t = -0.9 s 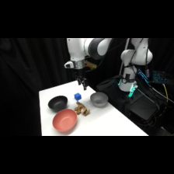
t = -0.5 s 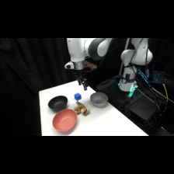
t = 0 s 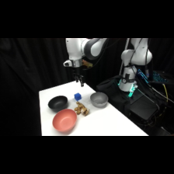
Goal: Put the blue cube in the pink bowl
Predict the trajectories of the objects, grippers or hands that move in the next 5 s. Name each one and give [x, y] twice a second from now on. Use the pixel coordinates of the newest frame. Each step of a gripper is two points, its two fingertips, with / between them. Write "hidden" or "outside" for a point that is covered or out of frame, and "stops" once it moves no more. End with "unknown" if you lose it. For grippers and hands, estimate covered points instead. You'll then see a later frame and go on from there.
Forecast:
blue cube: [78, 97] [78, 97] [78, 97] [78, 97] [78, 97] [78, 97] [78, 95] [79, 91] [80, 87] [80, 83] [78, 83]
gripper: [77, 82]/[82, 86] [75, 81]/[80, 85] [75, 85]/[80, 89] [76, 89]/[80, 92] [76, 91]/[80, 95] [75, 94]/[79, 98] [75, 96]/[78, 99] [78, 95]/[79, 97] [78, 89]/[80, 91] [78, 82]/[80, 84] [76, 83]/[79, 86]

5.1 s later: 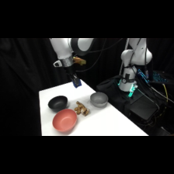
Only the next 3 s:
blue cube: [77, 83] [72, 88] [67, 94] [64, 105] [65, 113] [65, 118] [66, 122]
gripper: [75, 84]/[78, 86] [70, 88]/[73, 91] [64, 93]/[68, 97] [62, 105]/[65, 109] [63, 112]/[66, 116] [63, 113]/[67, 120] [61, 109]/[66, 118]

